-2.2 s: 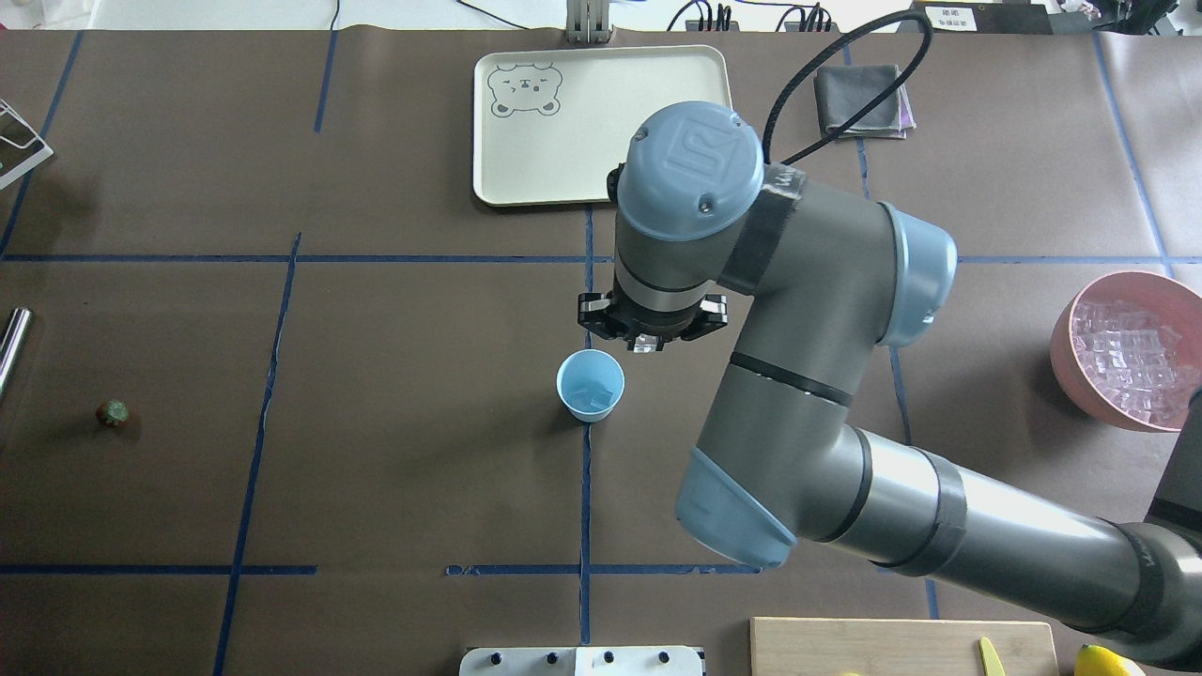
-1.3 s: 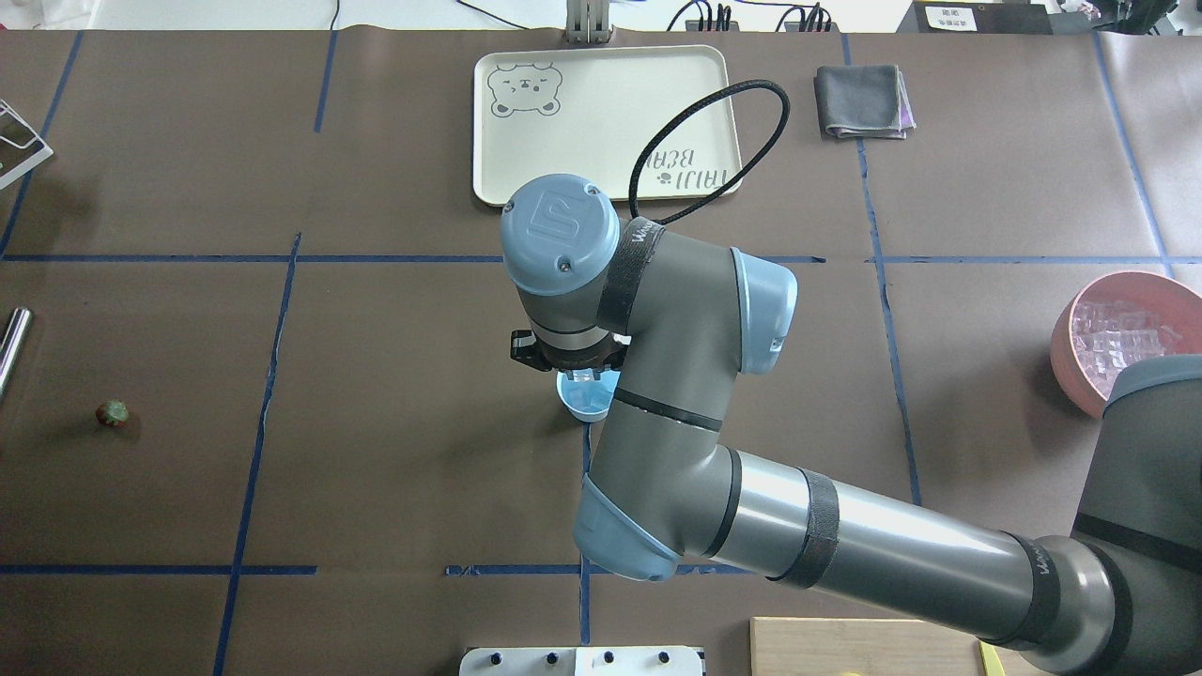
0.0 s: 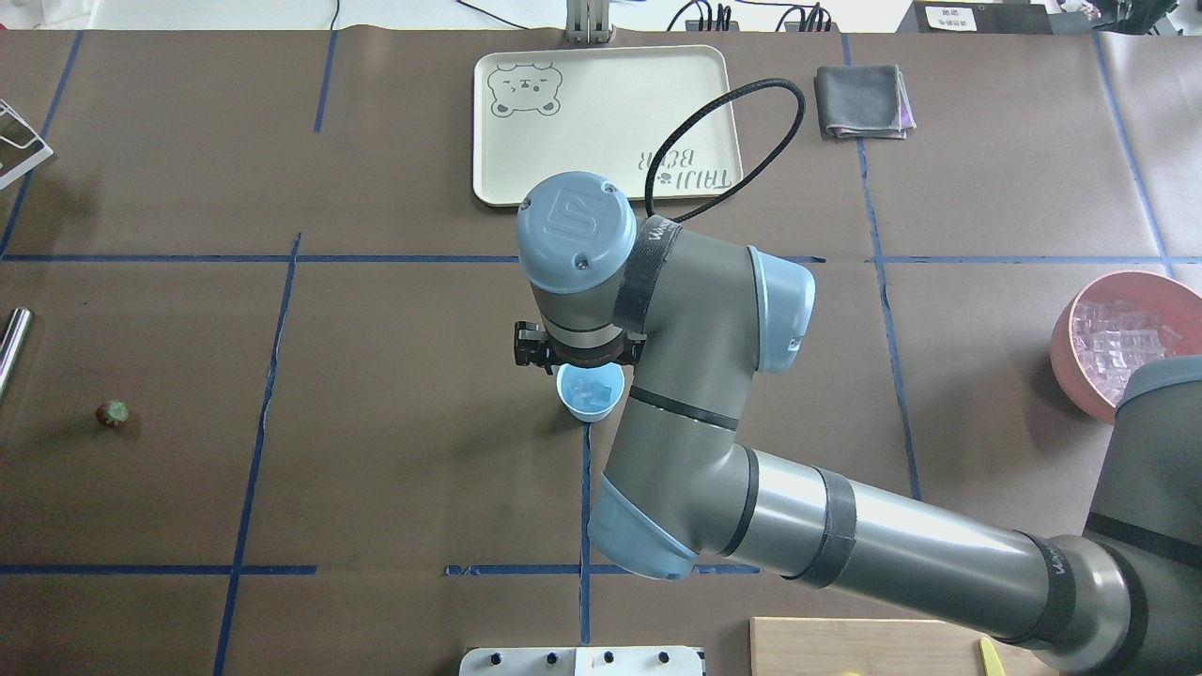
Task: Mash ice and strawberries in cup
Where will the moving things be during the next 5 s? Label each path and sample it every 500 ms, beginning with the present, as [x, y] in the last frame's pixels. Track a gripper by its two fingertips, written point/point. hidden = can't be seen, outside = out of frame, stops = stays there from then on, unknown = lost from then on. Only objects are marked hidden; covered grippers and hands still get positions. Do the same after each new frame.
robot's left gripper: outside outside outside outside/[51, 330] [47, 369]/[115, 363] [57, 384]/[125, 379] [59, 396]/[127, 392] [72, 414]/[138, 412] [78, 414]/[141, 413] [97, 416]/[129, 415] [103, 412]/[129, 411]
robot's right gripper: [557, 365]/[634, 365] [639, 288]/[722, 287] [860, 191]/[944, 177] [1079, 168]/[1157, 143] [1200, 190]/outside outside outside stops

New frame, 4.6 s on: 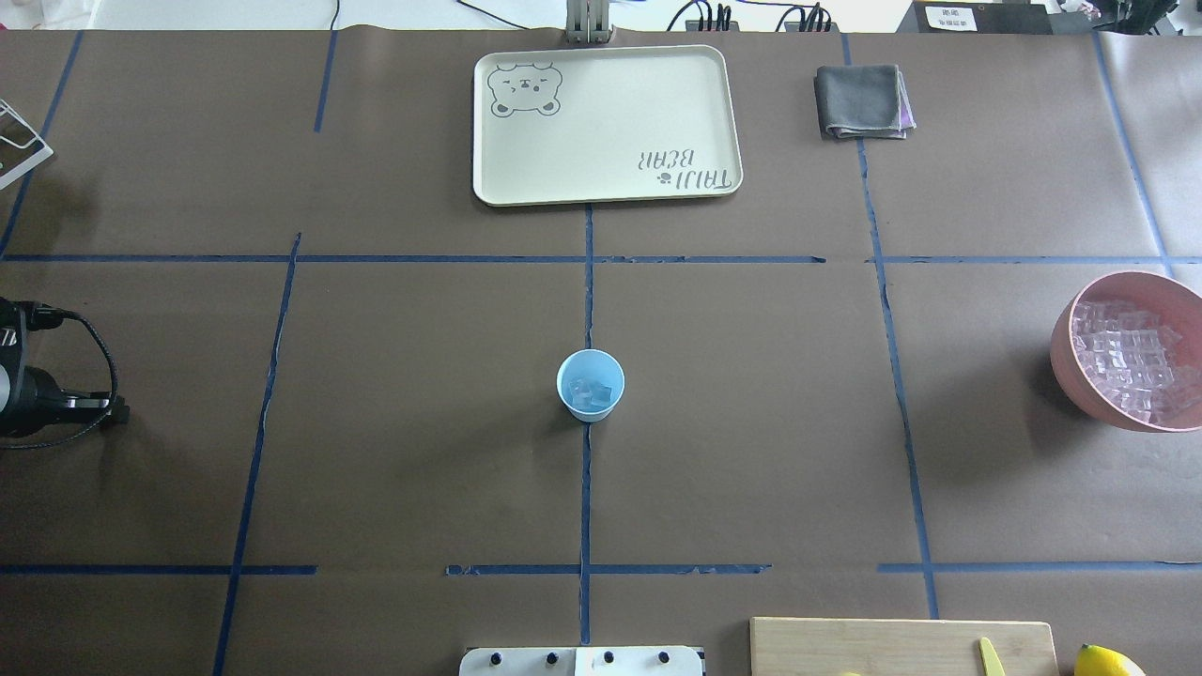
red strawberry: [113, 413] [114, 405] [183, 368] [322, 362] [474, 367] [562, 372] [585, 372] [595, 380] stops
robot's left gripper: [101, 416]/[127, 415] [104, 410]/[130, 409] [154, 382]/[184, 381] [335, 356]/[368, 351] [465, 370]/[495, 365] [552, 381]/[581, 376] [576, 378]/[604, 373] [576, 377]/[620, 368] [556, 373]/[633, 358] [418, 338]/[498, 333] [178, 281]/[259, 290]

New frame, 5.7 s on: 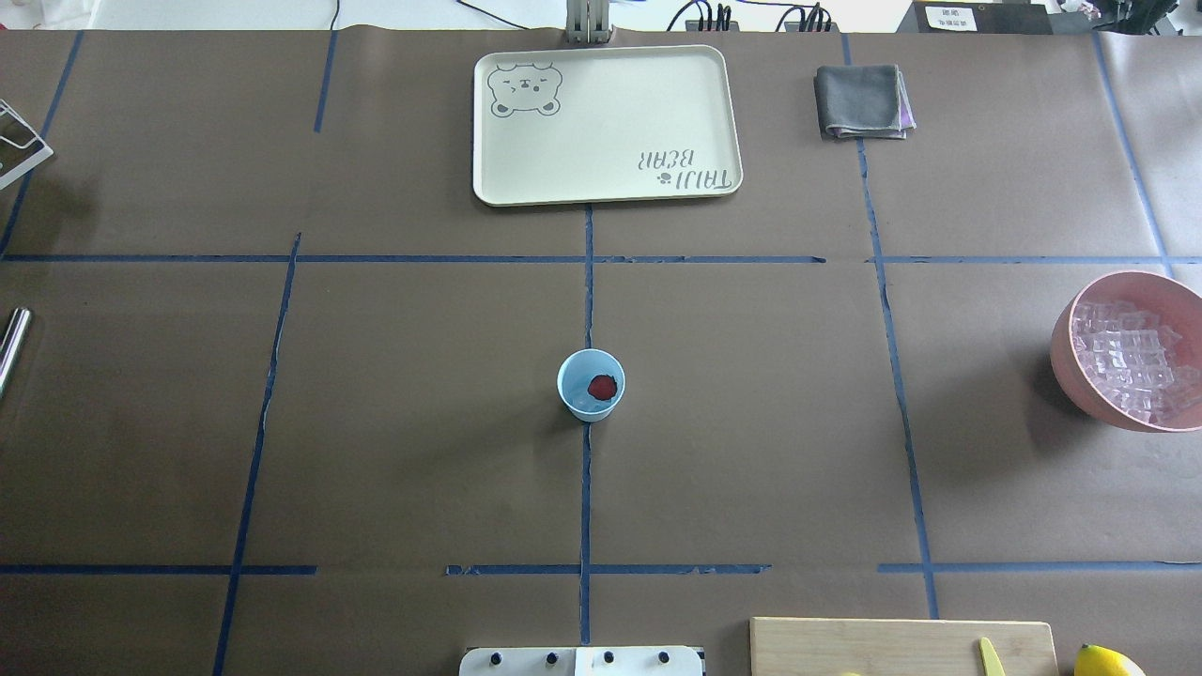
steel muddler with black tip: [2, 377] [2, 377] [2, 377] [2, 377] [2, 377] [2, 377] [3, 377] [19, 360] [76, 293] [169, 223] [293, 191]
robot's left gripper: outside outside outside/[39, 335] outside/[35, 347] outside/[34, 349] outside/[36, 353] [3, 354]/[30, 354] [25, 334]/[45, 335] [86, 263]/[105, 268] [193, 161]/[213, 171] [342, 142]/[362, 153]

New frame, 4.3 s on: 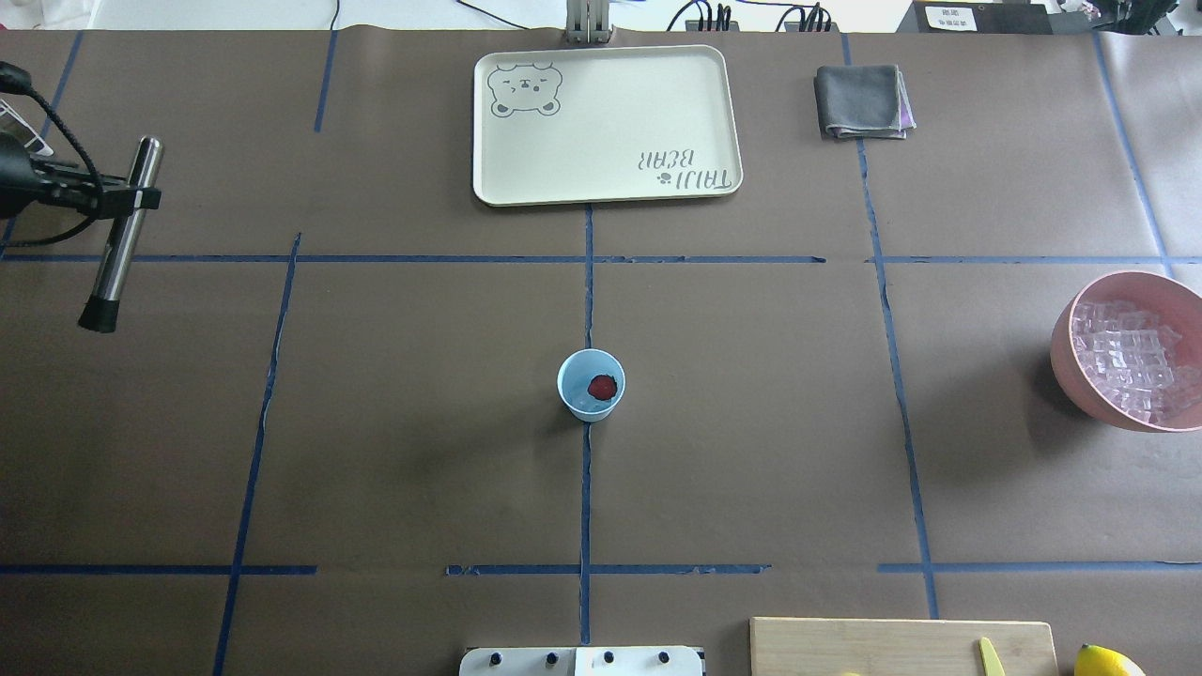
steel muddler with black tip: [124, 235] [249, 203] [373, 171] [438, 170] [517, 227] [560, 285] [582, 323] [588, 333] stops
robot's left gripper: [144, 191]/[163, 199] [296, 143]/[316, 153] [386, 120]/[405, 132] [440, 125]/[461, 141] [518, 185]/[539, 202] [559, 248]/[578, 265] [584, 284]/[602, 302] [589, 294]/[606, 311] [593, 299]/[610, 316] stops

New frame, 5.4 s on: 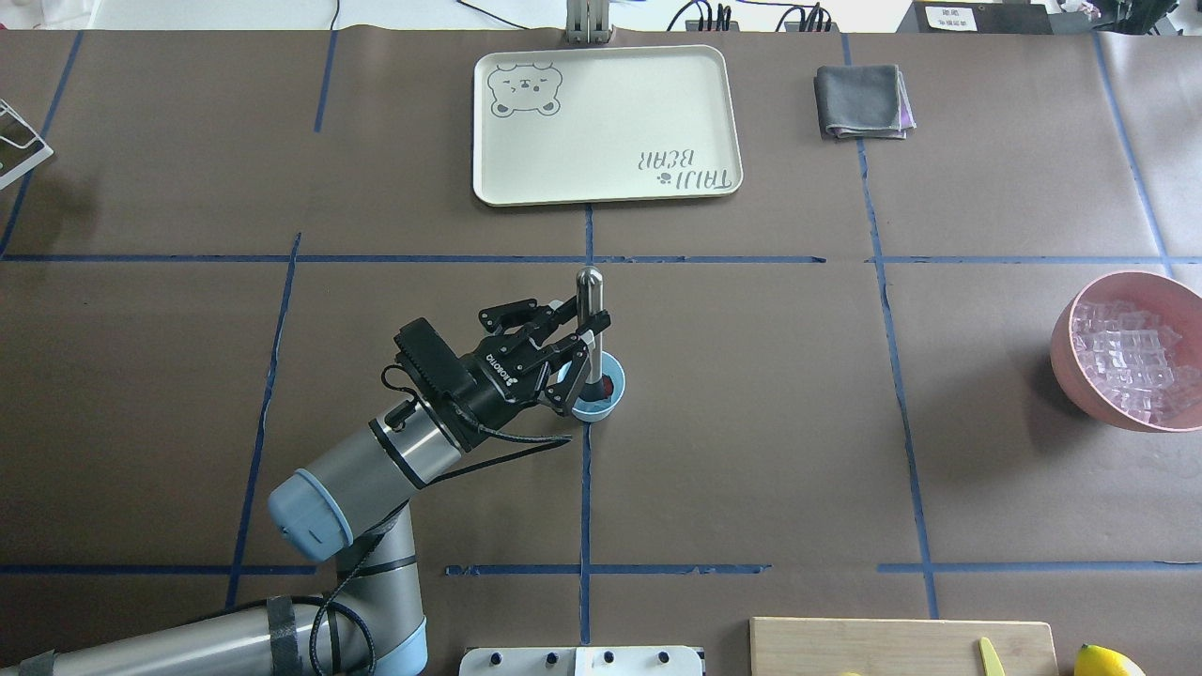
steel muddler with black tip: [592, 334] [559, 300] [462, 250] [365, 200] [231, 246] [102, 283] [0, 323] hidden hidden [0, 372] [1, 376]
robot's left gripper: [593, 298]/[610, 314] [571, 259]/[589, 276] [514, 179]/[531, 191] [366, 151]/[379, 152] [244, 208]/[257, 202] [100, 246]/[114, 237] outside/[17, 295] outside outside outside/[9, 348] outside/[19, 347]

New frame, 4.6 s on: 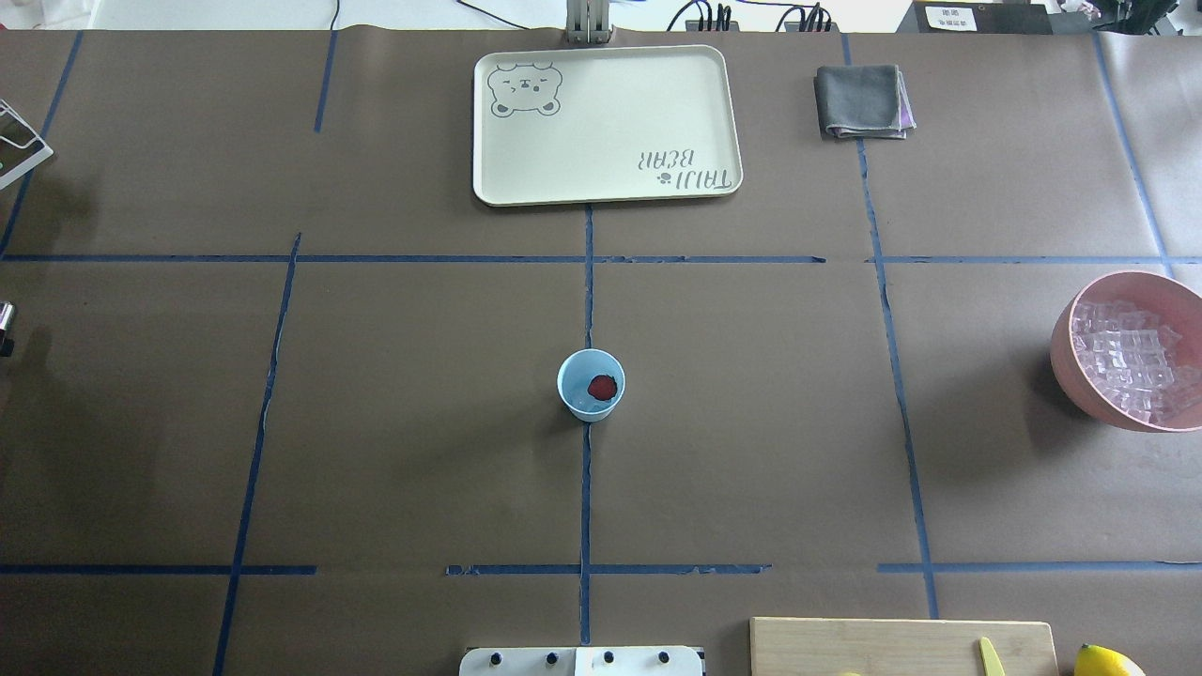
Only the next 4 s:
robot's left gripper: outside/[11, 349] outside/[24, 347] outside/[35, 351] outside outside outside stops

